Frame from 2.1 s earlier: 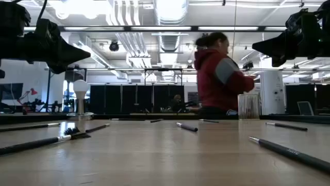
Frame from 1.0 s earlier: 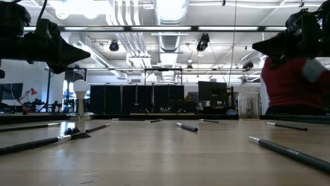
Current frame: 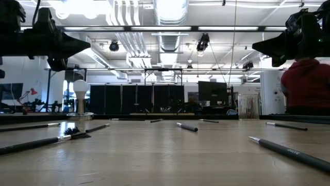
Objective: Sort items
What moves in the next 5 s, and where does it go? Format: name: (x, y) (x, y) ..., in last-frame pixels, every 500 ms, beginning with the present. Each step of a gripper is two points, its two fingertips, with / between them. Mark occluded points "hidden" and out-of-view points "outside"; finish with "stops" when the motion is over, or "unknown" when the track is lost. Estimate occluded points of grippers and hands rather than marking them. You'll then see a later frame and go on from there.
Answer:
thin black paintbrush: (127, 119) (127, 119) (127, 119) (127, 119) (127, 119) (127, 119) (127, 116) (126, 113) (129, 109) (145, 98) (162, 88)
robot's left gripper: (90, 51)/(90, 51) (105, 52)/(105, 52) (119, 67)/(119, 67) (126, 89)/(128, 88) (121, 110)/(122, 109) (113, 115)/(114, 115) (107, 118)/(107, 118) (101, 120)/(101, 120) (111, 101)/(111, 101) (136, 88)/(136, 88) (146, 83)/(146, 83)
robot's right gripper: (253, 46)/(253, 46) (253, 46)/(253, 46) (253, 46)/(253, 46) (253, 47)/(253, 47) (253, 47)/(253, 47) (253, 50)/(253, 50) (253, 50)/(253, 50) (253, 49)/(253, 49) (252, 42)/(252, 42) (243, 53)/(243, 53) (219, 59)/(219, 61)

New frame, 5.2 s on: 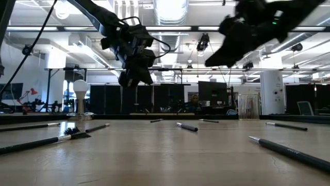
thin black paintbrush: (168, 84) (169, 84) (170, 84) (191, 76) (214, 68) (242, 64) (241, 79) (241, 92) (244, 100) (247, 105) (247, 106)
robot's left gripper: (148, 82)/(148, 82) (148, 82)/(148, 82) (149, 81)/(149, 81) (151, 71)/(151, 69) (154, 48)/(154, 44) (146, 57)/(145, 54) (146, 57)/(145, 54) (146, 58)/(145, 54) (145, 64)/(144, 60) (145, 64)/(144, 60) (135, 82)/(135, 82)
robot's right gripper: (204, 64)/(204, 66) (179, 80)/(178, 79) (171, 91)/(171, 90) (179, 90)/(179, 90) (211, 71)/(211, 71) (235, 63)/(235, 63) (234, 84)/(234, 84) (235, 91)/(235, 91) (234, 95)/(237, 95) (236, 88)/(236, 88) (228, 79)/(228, 79)

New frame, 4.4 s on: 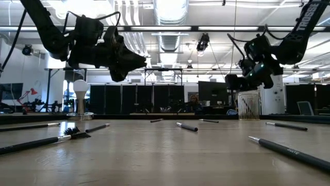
black paintbrush with silver ferrule: (27, 127) (27, 127) (27, 127) (27, 127) (26, 127) (39, 120) (112, 91) (156, 70) (163, 69) (170, 67) (195, 66)
robot's left gripper: (145, 64)/(144, 60) (140, 77)/(140, 77) (81, 93)/(83, 93) (56, 114)/(64, 114) (51, 124)/(54, 124) (64, 116)/(64, 116) (130, 75)/(130, 75) (167, 50)/(167, 50) (173, 42)/(173, 42) (172, 42)/(172, 42) (161, 49)/(161, 44)
robot's right gripper: (236, 91)/(238, 91) (228, 80)/(228, 80) (231, 75)/(231, 75) (231, 75)/(231, 75) (231, 75)/(231, 75) (231, 75)/(231, 75) (227, 72)/(227, 72) (190, 57)/(190, 57) (170, 48)/(171, 54) (169, 46)/(169, 47) (188, 49)/(188, 49)

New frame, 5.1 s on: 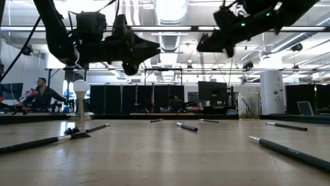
black paintbrush with silver ferrule: (202, 66) (240, 75) (244, 94) (247, 104) stops
robot's left gripper: (159, 51)/(158, 47) (156, 56)/(156, 52) (156, 58)/(156, 53) (156, 61)/(155, 57) (155, 68)/(155, 64) (157, 72)/(157, 68) (157, 67)/(157, 67) (146, 67)/(146, 67) stops
robot's right gripper: (199, 51)/(199, 51) (234, 65)/(235, 65) (236, 87)/(236, 87) (238, 91)/(241, 91) (240, 76)/(241, 76) (233, 72)/(233, 72) (236, 72)/(236, 72) (252, 89)/(252, 89) (267, 102)/(270, 103) (263, 120)/(271, 121) (261, 125)/(265, 125)

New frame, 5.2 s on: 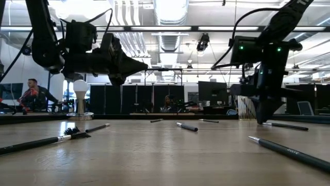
black paintbrush with silver ferrule: (286, 126) (270, 119) (235, 85) (239, 81) (243, 77) (244, 89) (247, 100) (249, 104) stops
robot's left gripper: (146, 67)/(146, 67) (146, 67)/(146, 67) (145, 68)/(145, 68) (145, 68)/(145, 68) (145, 68)/(145, 68) (145, 68)/(145, 68) (145, 75)/(145, 75) (145, 76)/(145, 74) (147, 95)/(147, 94) (101, 105)/(104, 104) (69, 127)/(81, 125)
robot's right gripper: (259, 124)/(260, 124) (244, 110)/(244, 110) (225, 66)/(225, 66) (236, 59)/(236, 59) (237, 60)/(237, 60) (239, 72)/(239, 72) (243, 84)/(243, 84) (234, 80)/(235, 80) (231, 79)/(231, 79) (233, 77)/(233, 77) (234, 76)/(234, 76)

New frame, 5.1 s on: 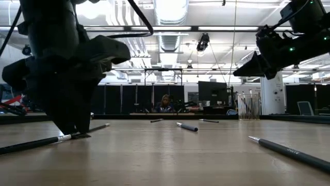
black fan paintbrush: (41, 143) (38, 129) (122, 83) (167, 69) (174, 67) (177, 66) (193, 65) (238, 67) (245, 84) (246, 96) (247, 101)
robot's left gripper: (69, 132)/(81, 130) (68, 126)/(68, 126) (135, 66)/(135, 66) (167, 50)/(167, 50) (172, 44)/(172, 44) (173, 42)/(173, 42) (172, 46)/(172, 43) (172, 49)/(173, 45) (171, 52)/(172, 48) (171, 55)/(172, 51) (170, 56)/(172, 52)
robot's right gripper: (233, 74)/(233, 74) (233, 71)/(233, 71) (233, 70)/(233, 70) (224, 58)/(224, 60) (187, 50)/(189, 56) (169, 50)/(171, 55) (184, 53)/(184, 54) (233, 58)/(233, 58) (241, 75)/(242, 75) (239, 91)/(240, 91) (241, 89)/(246, 89)

